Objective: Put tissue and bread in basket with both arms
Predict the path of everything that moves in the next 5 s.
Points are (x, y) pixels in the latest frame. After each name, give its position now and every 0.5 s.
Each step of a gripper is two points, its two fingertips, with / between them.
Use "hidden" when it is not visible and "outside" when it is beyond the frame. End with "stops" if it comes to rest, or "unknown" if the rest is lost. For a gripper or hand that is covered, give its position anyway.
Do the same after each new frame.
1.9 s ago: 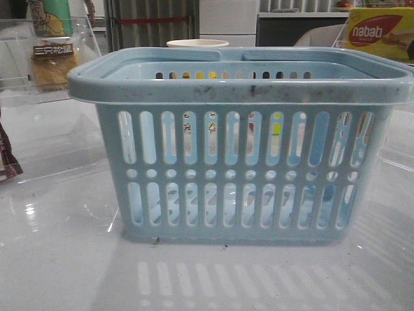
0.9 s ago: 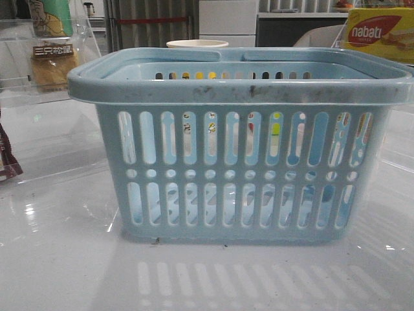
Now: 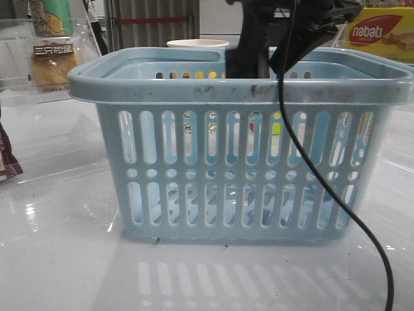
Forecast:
bread in clear wrapper: (56, 63) (56, 63) (56, 63) (56, 63) (56, 63) (56, 63) (56, 62) (56, 61) (57, 59) (60, 57) (62, 51)
black tissue pack: (248, 73) (266, 122) (285, 172) stops
left gripper: outside outside outside outside outside outside outside (56, 51)/(10, 68) (61, 56)/(16, 74) (53, 63)/(31, 72) (47, 51)/(33, 56)

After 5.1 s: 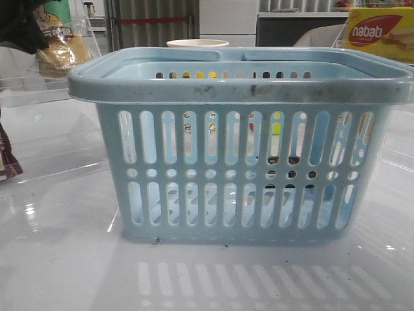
bread in clear wrapper: (62, 49) (121, 25) (180, 2) (199, 140) (201, 175) stops
left gripper: (46, 47)/(33, 52) outside outside (208, 65)/(179, 67) (211, 61)/(171, 62) outside outside outside outside outside outside

